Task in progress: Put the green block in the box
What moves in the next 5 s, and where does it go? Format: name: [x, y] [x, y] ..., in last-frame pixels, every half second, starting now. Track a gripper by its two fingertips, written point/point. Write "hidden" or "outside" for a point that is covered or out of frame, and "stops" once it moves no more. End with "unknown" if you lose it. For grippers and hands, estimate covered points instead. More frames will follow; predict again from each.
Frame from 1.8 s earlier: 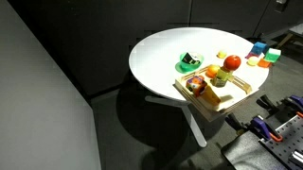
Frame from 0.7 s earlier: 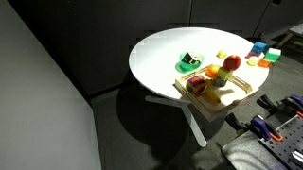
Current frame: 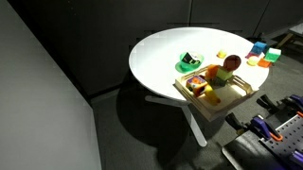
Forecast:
gripper: outside [301, 5]/[276, 5] outside/[282, 8] outside/[288, 9] outside/[291, 7] outside/[291, 7] outside/[291, 11] outside/[288, 19] [301, 26]/[285, 28] [300, 33]/[282, 35] [295, 34]/[278, 37]

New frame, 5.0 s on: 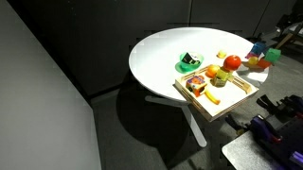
green block: [272, 55] [272, 55] [272, 55] [272, 55] [272, 55] [272, 55] [272, 56] [273, 56] [274, 55] [278, 51] [275, 48]
gripper: [295, 34]/[278, 37] [291, 36]/[276, 39] [290, 37]/[275, 40] [285, 40]/[271, 43] [281, 42]/[268, 46] [280, 46]/[267, 50] [280, 48]/[268, 53] [278, 50]/[267, 55] [274, 53]/[267, 56] [279, 48]/[271, 51] [278, 46]/[268, 48]

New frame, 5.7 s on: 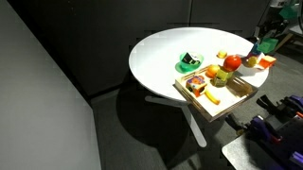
green block: [267, 45] [265, 43] [266, 43] [268, 44] [268, 45] [267, 45] [260, 47] [252, 45] [244, 47] [236, 52] [230, 60]
gripper: [269, 42]/[259, 44] [267, 40]/[257, 42] [266, 40]/[257, 42] [268, 41]/[260, 44] [268, 42]/[259, 45] [267, 43]/[259, 45] [260, 44]/[252, 48] [252, 42]/[245, 46] [243, 43]/[237, 48] [235, 47]/[230, 53] [228, 56]/[223, 62]

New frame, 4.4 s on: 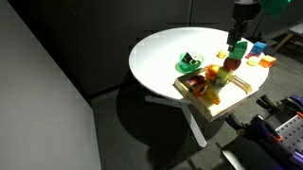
green block: [238, 50] [231, 58] [225, 67] [224, 70] [222, 73] [221, 74] [221, 74] [220, 80] [219, 88] stops
gripper: [236, 46]/[231, 52] [229, 54]/[224, 60] [223, 62]/[219, 69] [222, 67]/[218, 74] [220, 69]/[216, 75] [219, 70]/[215, 76] [219, 70]/[214, 76] [220, 68]/[214, 77] [220, 65]/[213, 75] [223, 56]/[215, 66] [237, 49]/[227, 59]

